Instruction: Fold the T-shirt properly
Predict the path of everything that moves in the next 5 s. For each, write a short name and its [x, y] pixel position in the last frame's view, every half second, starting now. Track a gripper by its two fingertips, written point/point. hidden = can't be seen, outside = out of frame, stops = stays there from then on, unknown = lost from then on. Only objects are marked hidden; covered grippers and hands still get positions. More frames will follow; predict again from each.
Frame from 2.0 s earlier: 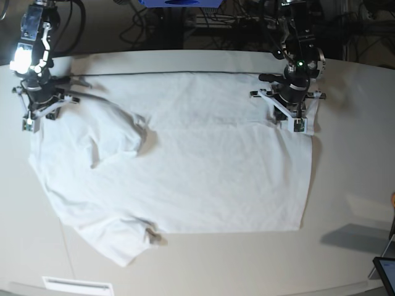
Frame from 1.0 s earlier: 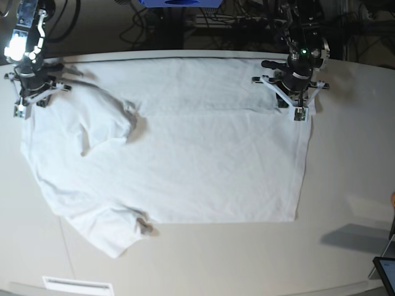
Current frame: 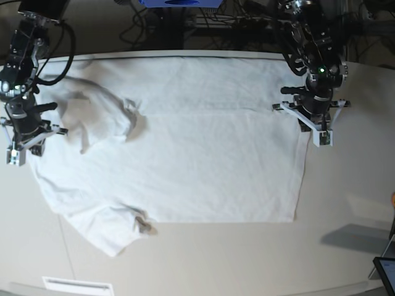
robot's left gripper: [300, 125]/[300, 125] [337, 154]/[327, 155] [343, 156]/[332, 157] [343, 154]/[332, 156] [343, 154]/[332, 156] [344, 155]/[332, 156] [345, 166]/[313, 173] [326, 192]/[298, 205] [311, 208]/[282, 218] [307, 203]/[278, 212] [289, 209]/[259, 217]
robot's right gripper: [45, 153]/[44, 153] [45, 195]/[29, 191] [49, 212]/[30, 206] [56, 208]/[39, 201] [67, 209]/[49, 202] [64, 204]/[55, 199] [61, 200]/[60, 199] stops

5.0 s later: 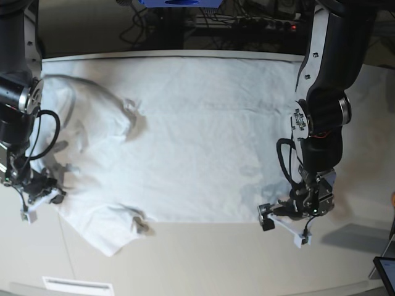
white T-shirt: [164, 143] [164, 143] [165, 141] [165, 139] [164, 138] [164, 135] [162, 130] [160, 123] [160, 120] [159, 118] [159, 117]
robot's left gripper: [289, 209]/[259, 217] [274, 210]/[273, 210] [282, 206]/[281, 206] [292, 206]/[291, 206] [298, 198]/[297, 198] [300, 184]/[299, 184] [302, 178]/[301, 178] [299, 152]/[297, 151] [300, 146]/[298, 145] [301, 135]/[300, 135] [291, 135]/[289, 134]
robot's right gripper: [63, 199]/[61, 198] [63, 199]/[61, 198] [64, 199]/[62, 198] [56, 207]/[54, 207] [54, 200]/[52, 200] [51, 200]/[49, 200] [40, 187]/[38, 187] [44, 169]/[42, 169] [46, 166]/[44, 166] [42, 166]/[31, 163] [61, 203]/[49, 204]

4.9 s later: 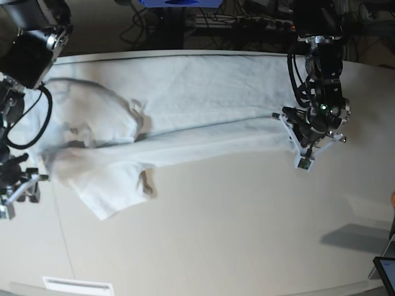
white T-shirt: [159, 117] [159, 117] [159, 117] [159, 116] [159, 115] [159, 114] [161, 111] [163, 108] [164, 106] stops
robot's left gripper: [296, 135]/[294, 134] [292, 135]/[291, 135] [292, 136]/[290, 135] [292, 136]/[290, 135] [292, 136]/[290, 135] [290, 136]/[289, 135] [293, 141]/[292, 141] [283, 136]/[282, 135] [290, 130]/[289, 130] [294, 131]/[293, 130] [284, 120]/[283, 119]
robot's right gripper: [43, 199]/[31, 199] [100, 207]/[83, 211] [108, 210]/[89, 214] [107, 206]/[97, 207] [95, 203]/[94, 204] [71, 192]/[69, 192] [64, 153]/[62, 153] [59, 128]/[57, 129] [53, 113]/[52, 114] [53, 116]/[51, 116] [55, 112]/[50, 114]

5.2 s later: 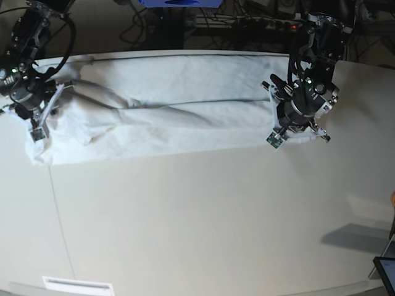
white T-shirt: [165, 105] [165, 105] [165, 105] [165, 105] [165, 105] [165, 105] [166, 118] [166, 134] [166, 141] stops
robot's left gripper: [285, 119]/[284, 117] [291, 118]/[281, 109] [297, 128]/[286, 120] [292, 119]/[281, 112] [315, 94]/[305, 87] [308, 104]/[297, 99] [284, 99]/[278, 96] [284, 118]/[278, 116] [292, 139]/[286, 137] [352, 135]/[325, 134] [349, 130]/[322, 133]
robot's right gripper: [58, 111]/[47, 115] [57, 121]/[43, 124] [55, 143]/[41, 147] [93, 146]/[79, 153] [94, 134]/[81, 140] [82, 125]/[68, 129] [89, 124]/[76, 127] [84, 147]/[72, 148] [79, 154]/[67, 156] [70, 151]/[57, 154] [70, 148]/[57, 151]

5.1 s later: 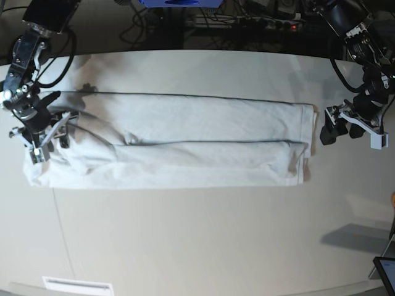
white T-shirt: [166, 142] [166, 142] [166, 142] [165, 142] [162, 142] [152, 143] [133, 144] [119, 145] [116, 145] stops
robot's left gripper: [347, 134]/[321, 137] [323, 136]/[299, 140] [308, 149]/[285, 152] [284, 149]/[274, 150] [280, 147]/[277, 147] [253, 155]/[250, 154] [204, 162]/[201, 161] [164, 163]/[161, 162] [162, 160]/[159, 159] [144, 157]/[140, 156] [142, 160]/[126, 154]

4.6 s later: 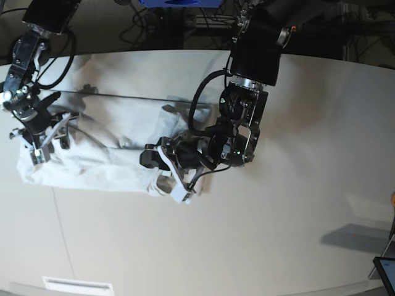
robot's left gripper: [145, 157]/[141, 155] [136, 164]/[120, 158] [173, 182]/[157, 175] [258, 168]/[258, 168] [282, 144]/[282, 144] [279, 142]/[279, 142] [277, 138]/[277, 138] stops
robot's right gripper: [71, 147]/[58, 150] [71, 147]/[58, 150] [73, 146]/[60, 151] [100, 147]/[86, 154] [154, 141]/[154, 141] [188, 124]/[188, 125] [147, 130]/[147, 131] [121, 133]/[120, 134] [164, 141]/[163, 141] [160, 128]/[159, 129] [128, 138]/[128, 138]

